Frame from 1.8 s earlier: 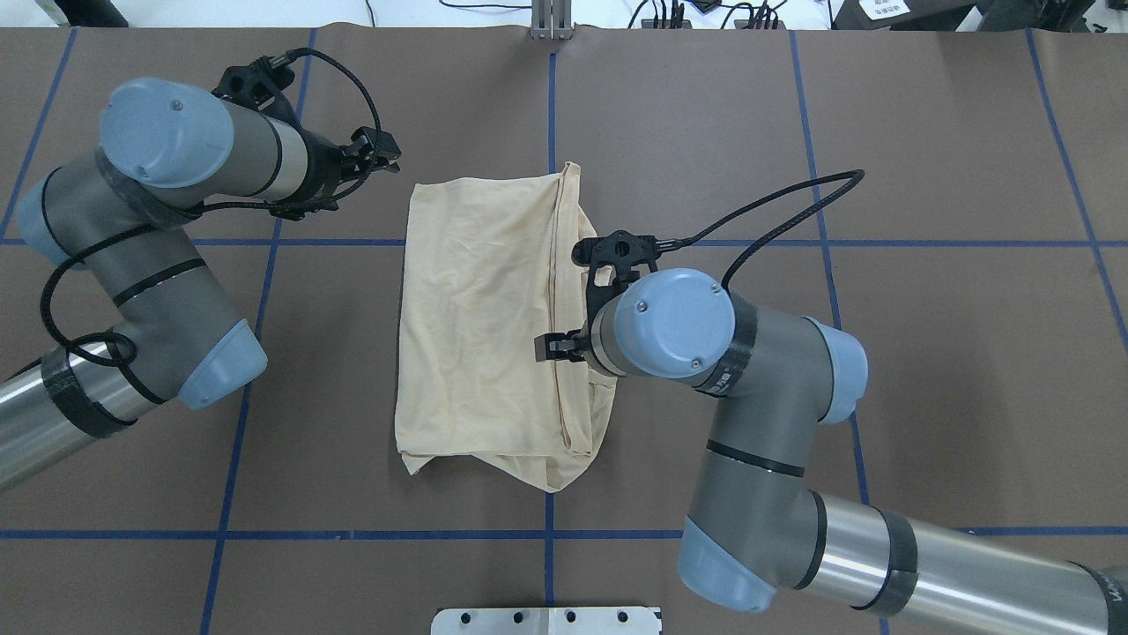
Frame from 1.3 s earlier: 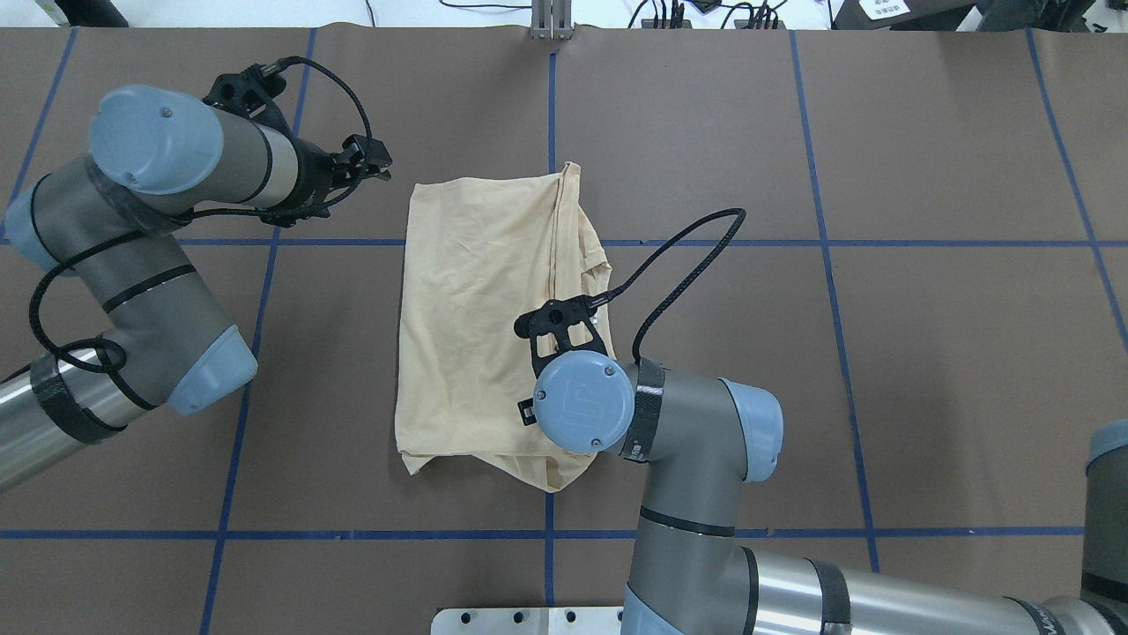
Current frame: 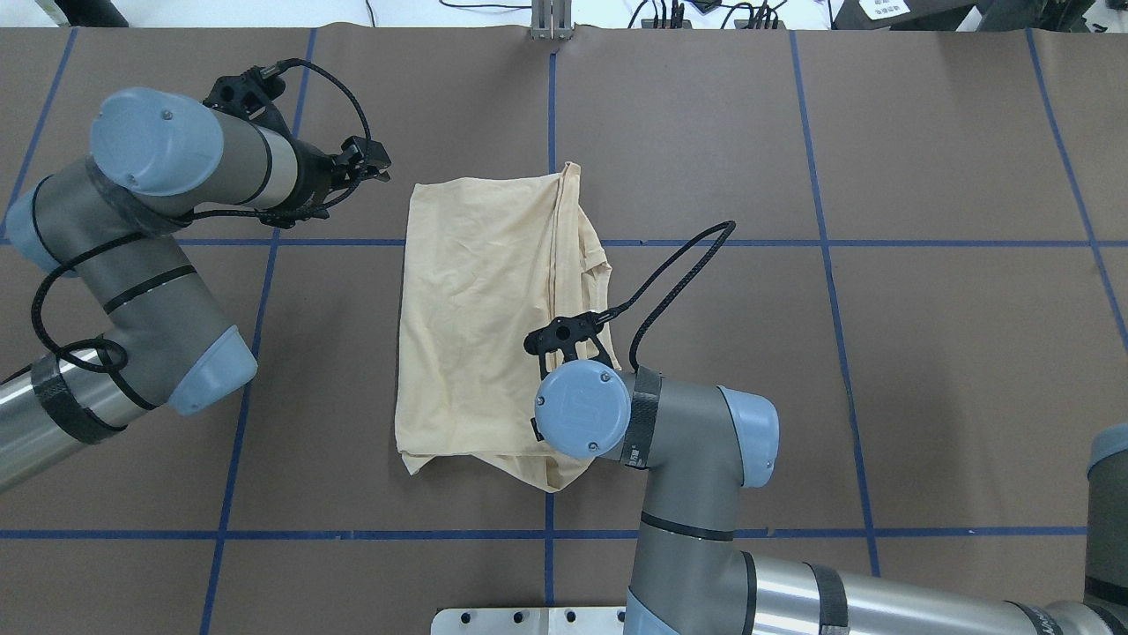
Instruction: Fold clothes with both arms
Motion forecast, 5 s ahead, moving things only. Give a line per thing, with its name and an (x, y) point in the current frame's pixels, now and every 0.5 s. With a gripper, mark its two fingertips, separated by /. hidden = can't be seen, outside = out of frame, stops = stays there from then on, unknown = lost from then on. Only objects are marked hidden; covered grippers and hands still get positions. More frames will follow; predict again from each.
robot's right gripper: (565, 421)/(627, 399) (585, 420)/(646, 398) (630, 420)/(693, 397) (614, 398)/(681, 374) (560, 351)/(622, 326) (555, 333)/(595, 316) (557, 327)/(589, 313) (559, 328)/(592, 314) (555, 326)/(587, 313) (564, 321)/(595, 308) (583, 311)/(614, 298)

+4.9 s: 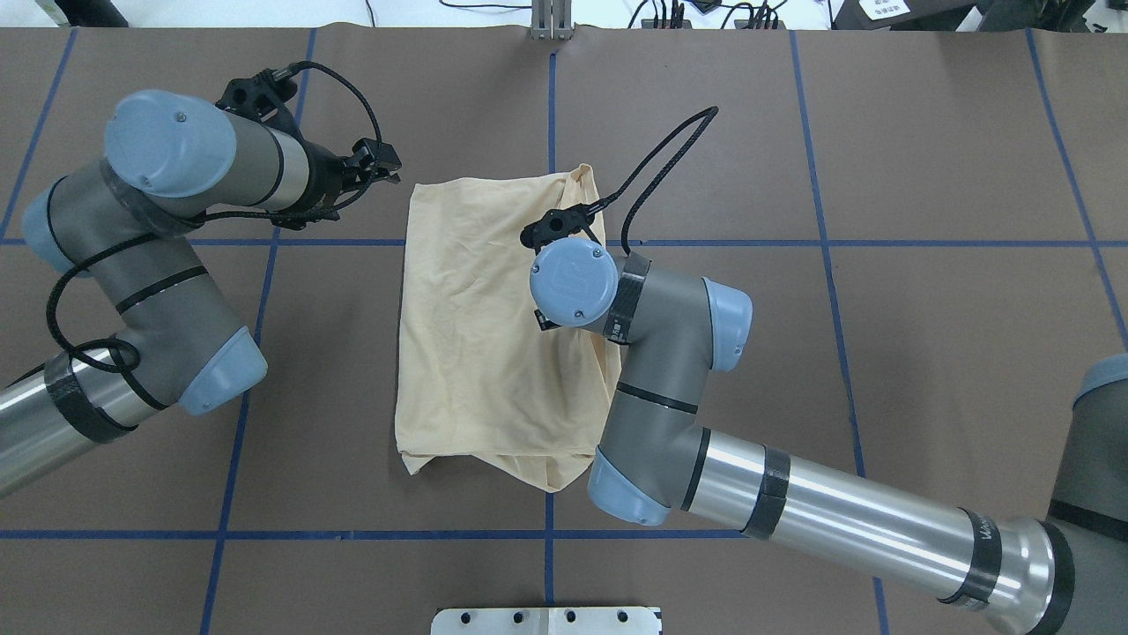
robot's right gripper: (578, 312)/(609, 299) (592, 309)/(621, 297) (605, 310)/(630, 299) (622, 307)/(647, 296) (593, 266)/(620, 255) (568, 246)/(591, 238) (576, 255)/(591, 249) (584, 256)/(584, 256) (609, 255)/(609, 255) (621, 249)/(622, 249) (602, 251)/(640, 247)

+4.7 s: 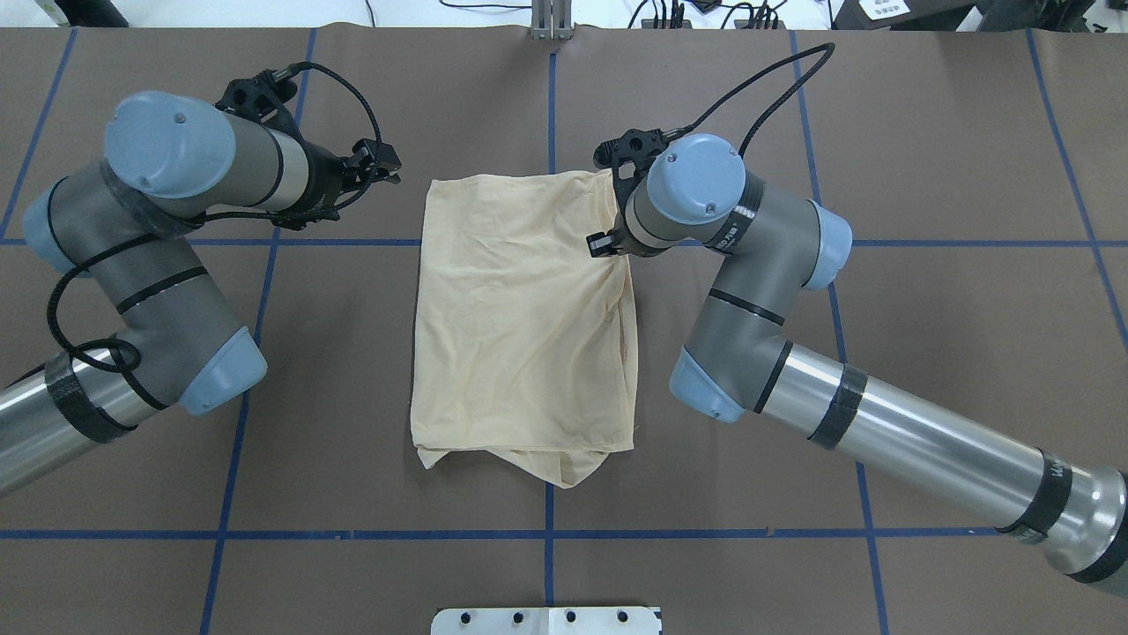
robot's left gripper: (338, 210)/(394, 178) (369, 229)/(421, 192) (392, 318)/(436, 278) (407, 404)/(453, 364) (407, 431)/(455, 392) (408, 444)/(456, 405) (408, 446)/(457, 409) (418, 444)/(454, 417) (439, 432)/(442, 430) stops
robot's right gripper: (615, 248)/(631, 244) (591, 258)/(647, 262) (587, 283)/(641, 307) (587, 300)/(640, 329) (588, 302)/(641, 332) (591, 303)/(643, 333) (591, 304)/(644, 334) (591, 305)/(644, 334) (592, 313)/(644, 343) (567, 369)/(623, 403) (555, 407)/(615, 440)

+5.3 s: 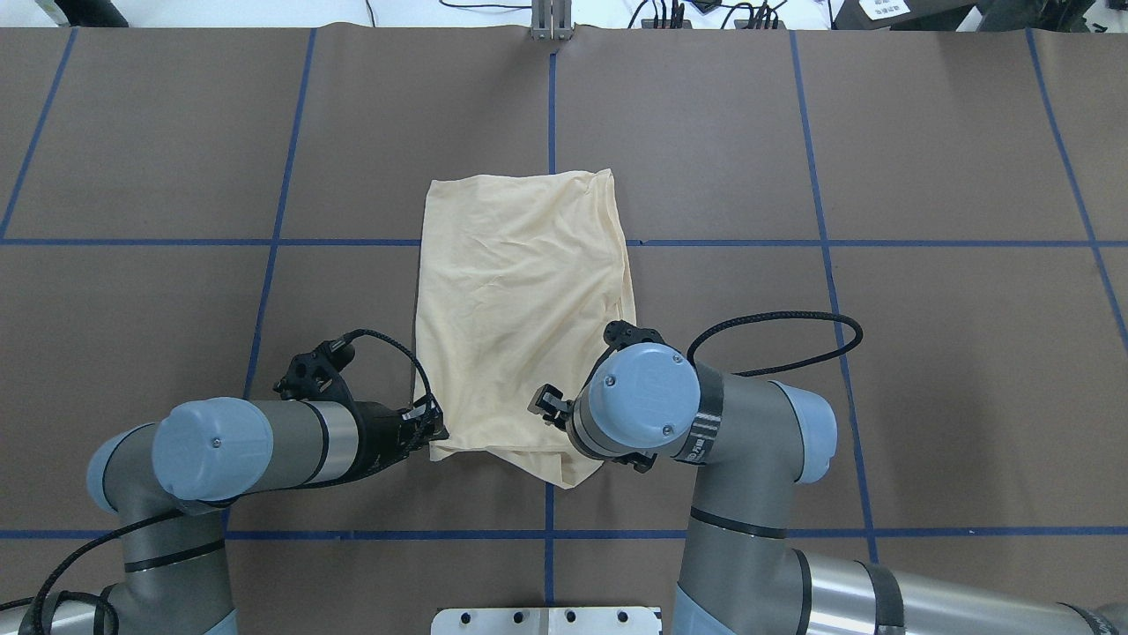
cream shirt: (525, 323) (525, 323) (525, 323) (525, 323) (525, 323) (525, 323) (526, 324) (528, 343) (530, 375) (528, 386) (527, 356)
robot's left gripper: (440, 432)/(443, 430) (440, 431)/(442, 429) (439, 431)/(441, 429) (438, 431)/(440, 430) (436, 432)/(439, 430) (437, 433)/(439, 431) (437, 435)/(440, 433) (445, 444)/(448, 442) (473, 507)/(476, 505) (475, 527)/(478, 525) (451, 446)/(454, 444)
robot's right gripper: (553, 419)/(613, 452) (550, 422)/(609, 454) (554, 425)/(612, 456) (556, 428)/(614, 459) (566, 435)/(602, 454) (569, 438)/(590, 449) (581, 442)/(585, 445) (592, 454)/(596, 457) (599, 498)/(604, 501) (596, 481)/(601, 484) (596, 401)/(601, 404)

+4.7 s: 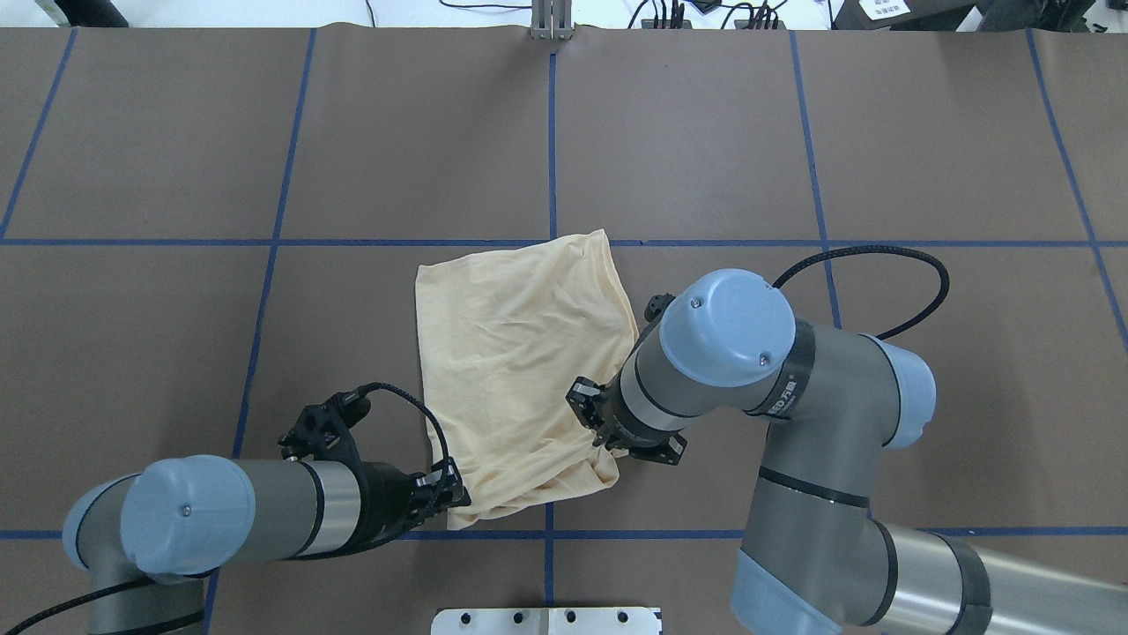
cream shirt: (525, 374) (528, 341) (527, 329) (525, 319) (524, 317) (524, 315) (524, 313) stops
robot's left gripper: (464, 499)/(466, 497) (444, 393)/(446, 391) (423, 309)/(426, 306) (436, 286)/(438, 284) (427, 275)/(429, 273) (427, 273)/(429, 271) (435, 269)/(438, 268) (414, 278)/(449, 251) (381, 257)/(431, 217) (306, 232)/(362, 200) (160, 162)/(228, 153)
robot's right gripper: (599, 443)/(603, 446) (593, 365)/(598, 367) (575, 281)/(580, 283) (564, 241)/(568, 243) (566, 237)/(570, 239) (572, 234)/(576, 237) (555, 229)/(559, 232) (546, 222)/(576, 241) (530, 208)/(587, 244) (558, 203)/(625, 225) (711, 172)/(784, 172)

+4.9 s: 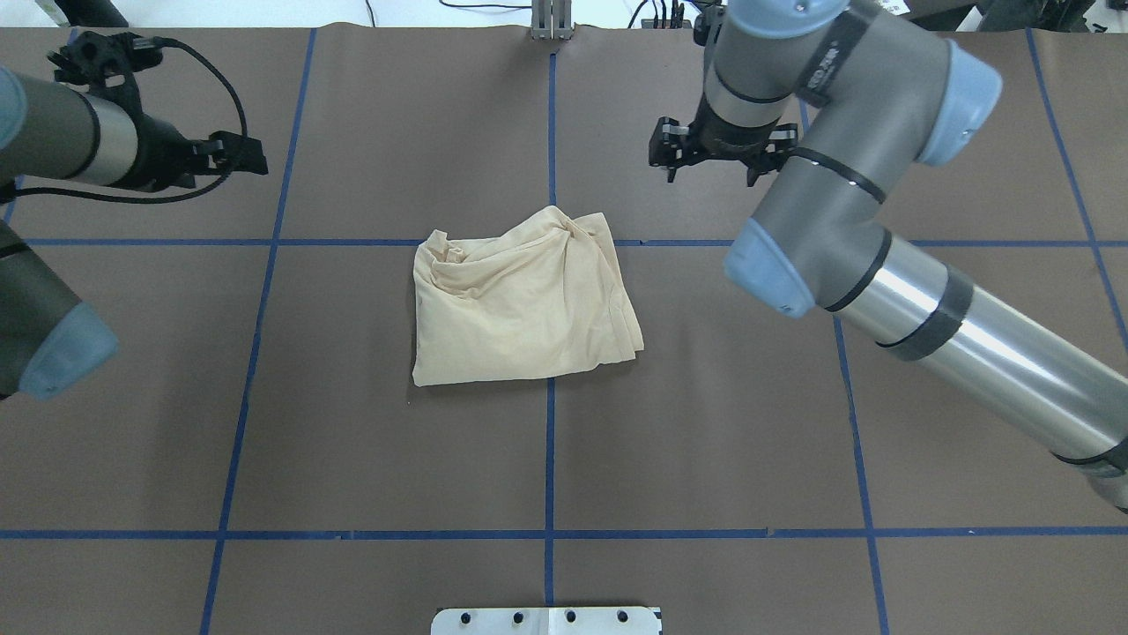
robot's left gripper: (199, 180)/(265, 167) (72, 136)/(144, 136) (24, 131)/(96, 133) outside/(35, 154) outside outside outside outside outside outside outside
robot's right gripper: (671, 178)/(743, 181) (801, 173)/(876, 170) (878, 167)/(956, 166) (977, 171)/(1055, 161) (1077, 204)/outside (1122, 225)/outside outside outside outside outside outside

